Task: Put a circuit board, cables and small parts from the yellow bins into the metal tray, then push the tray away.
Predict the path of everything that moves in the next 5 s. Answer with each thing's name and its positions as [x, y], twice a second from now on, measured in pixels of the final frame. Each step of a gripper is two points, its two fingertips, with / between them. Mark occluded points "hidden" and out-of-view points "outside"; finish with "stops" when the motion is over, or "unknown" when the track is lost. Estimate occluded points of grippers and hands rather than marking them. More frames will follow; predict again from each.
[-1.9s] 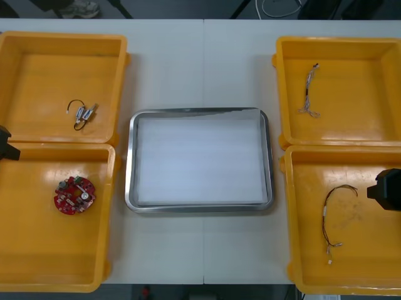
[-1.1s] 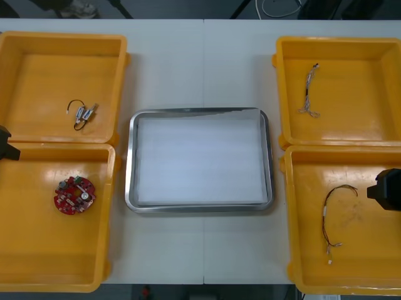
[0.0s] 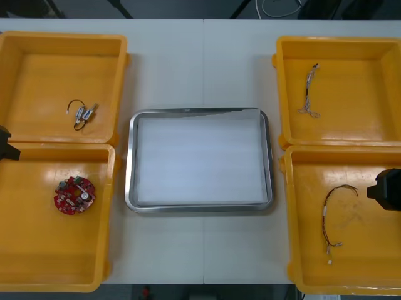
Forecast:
red round circuit board: [75, 196] [75, 196] [75, 196] [75, 196] [75, 196] [75, 196] [75, 196] [75, 196] [75, 195] [75, 192] [69, 187]
multicoloured cable with white connectors: [333, 220] [333, 220] [333, 220] [333, 220] [333, 220] [333, 220] [333, 220] [333, 220] [333, 220] [336, 217] [351, 198]
robot's left gripper: [17, 157]/outside [17, 157]/outside [17, 157]/outside [16, 167]/outside [33, 170]/[10, 170] [52, 176]/[30, 174] [64, 181]/[43, 178] [69, 185]/[49, 181] [73, 188]/[53, 184] [68, 187]/[61, 186] [65, 187]/[59, 186]
robot's right gripper: [369, 194]/[394, 198] [369, 194]/[394, 198] [369, 194]/[394, 198] [370, 192]/[396, 195] [364, 190]/[390, 195] [338, 195]/[361, 198] [320, 208]/[340, 210] [315, 217]/[336, 219] [314, 218]/[334, 221] [325, 226]/[325, 226] [350, 222]/[351, 222]

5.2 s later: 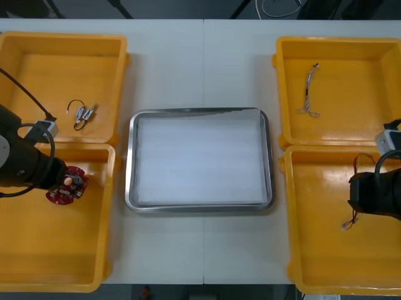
red round circuit board: [66, 185] [51, 178] [86, 169] [136, 169] [163, 176] [167, 183] stops
multicoloured cable with white connectors: [357, 191] [372, 168] [372, 170] [367, 171] [366, 171] [365, 171] [363, 170] [352, 164] [310, 146] [263, 136] [232, 148]
robot's left gripper: [56, 179]/[49, 178] [39, 172]/[32, 170] [69, 161]/[61, 159] [131, 164]/[124, 162] [157, 169]/[151, 167] [157, 177]/[151, 175] [164, 178]/[145, 173] [161, 177]/[141, 171] [141, 148]/[118, 145] [121, 124]/[102, 114] [87, 105]/[66, 98]
robot's right gripper: [355, 195]/[355, 195] [370, 173]/[370, 173] [372, 175]/[373, 175] [368, 179]/[368, 179] [367, 178]/[367, 178] [366, 177]/[366, 177] [365, 177]/[366, 177] [357, 171]/[357, 171] [314, 153]/[314, 153] [256, 136]/[256, 136] [245, 153]/[245, 153]

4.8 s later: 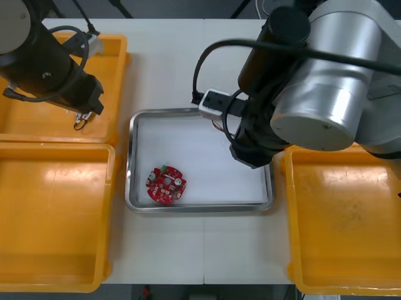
multicoloured cable with white connectors: [238, 139] [226, 161] [220, 172] stops
small silver motor with wire: [78, 111] [78, 111] [78, 111] [78, 111] [78, 111] [78, 111] [78, 111] [75, 112] [75, 112] [74, 114] [69, 115]
robot's left gripper: [100, 111]/[79, 105] [77, 102]/[59, 93] [75, 97]/[56, 91] [77, 102]/[60, 95] [79, 102]/[62, 95] [82, 111]/[65, 104] [84, 116]/[68, 109] [81, 120]/[64, 113] [82, 120]/[66, 114] [85, 115]/[73, 110] [80, 115]/[75, 112]
robot's right gripper: [245, 143]/[245, 143] [233, 165]/[233, 165] [228, 182]/[228, 182] [227, 191]/[227, 171] [234, 171]/[238, 151] [247, 132]/[256, 114] [279, 94]/[294, 78] [324, 83]/[345, 74] [341, 89]/[363, 84] [333, 94]/[355, 96] [314, 81]/[334, 86]

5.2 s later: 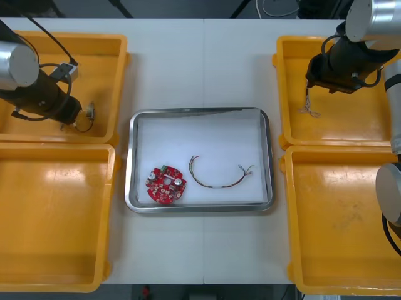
thin grey bundled cable: [309, 91] [309, 91] [309, 91] [310, 92] [315, 94] [325, 87] [332, 68] [331, 55] [310, 58] [272, 66] [244, 95]
small silver motor with wire: [66, 116] [50, 106] [72, 105] [114, 119] [146, 139] [149, 142] stops
robot's left gripper: [73, 117]/[68, 115] [58, 105]/[52, 103] [82, 102]/[74, 102] [127, 120]/[119, 118] [154, 137]/[148, 135] [160, 142]/[154, 141] [157, 141]/[150, 140] [164, 141]/[146, 139] [154, 127]/[133, 125] [126, 100]/[104, 98] [92, 99]/[71, 97]
robot's right gripper: [309, 86]/[328, 91] [302, 91]/[320, 96] [303, 98]/[321, 103] [302, 98]/[317, 103] [313, 105]/[313, 105] [323, 101]/[323, 101] [331, 78]/[332, 78] [332, 64]/[332, 64] [315, 58]/[315, 58] [266, 76]/[266, 76] [231, 107]/[231, 107]

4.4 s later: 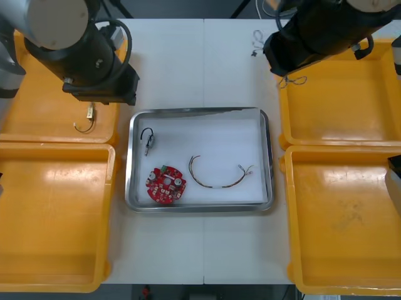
thin grey bundled cable: [278, 61] [250, 89] [222, 118] [218, 133] [222, 135] stops
small silver motor with wire: [88, 116] [88, 116] [88, 116] [88, 116] [88, 116] [88, 116] [87, 116] [72, 109] [84, 97] [123, 110] [155, 133]
robot's left gripper: [133, 103]/[110, 102] [96, 99]/[75, 95] [91, 101]/[71, 100] [95, 109]/[76, 109] [100, 107]/[82, 107] [104, 112]/[86, 112] [97, 115]/[92, 115] [84, 113]/[78, 113] [85, 94]/[78, 93] [137, 111]/[131, 112] [167, 133]/[161, 133]
robot's right gripper: [275, 69]/[276, 69] [238, 104]/[238, 104] [213, 126]/[213, 126] [225, 138]/[225, 138] [229, 134]/[229, 133] [231, 145]/[232, 129] [245, 137]/[250, 118] [262, 101]/[279, 84] [310, 117]/[333, 111] [355, 131]/[379, 130] [378, 155]/outside

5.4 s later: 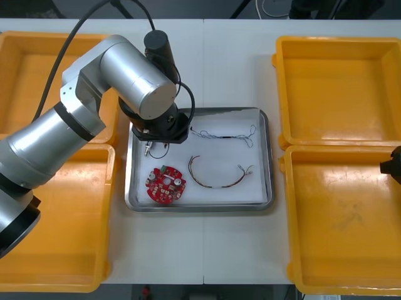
robot's left gripper: [172, 140]/[167, 140] [178, 143]/[160, 141] [175, 141]/[155, 139] [150, 112]/[129, 110] [92, 116]/[71, 112] [32, 138]/[10, 133] [16, 155]/outside [17, 162]/outside [10, 164]/outside stops
robot's right gripper: [382, 170]/outside [379, 173]/outside [379, 176]/outside [379, 177]/outside [379, 179]/outside [361, 178]/[385, 177] [293, 170]/[312, 158] [246, 191]/[261, 172] [208, 207]/[216, 184] [199, 218]/[201, 196] [203, 223]/[203, 201]

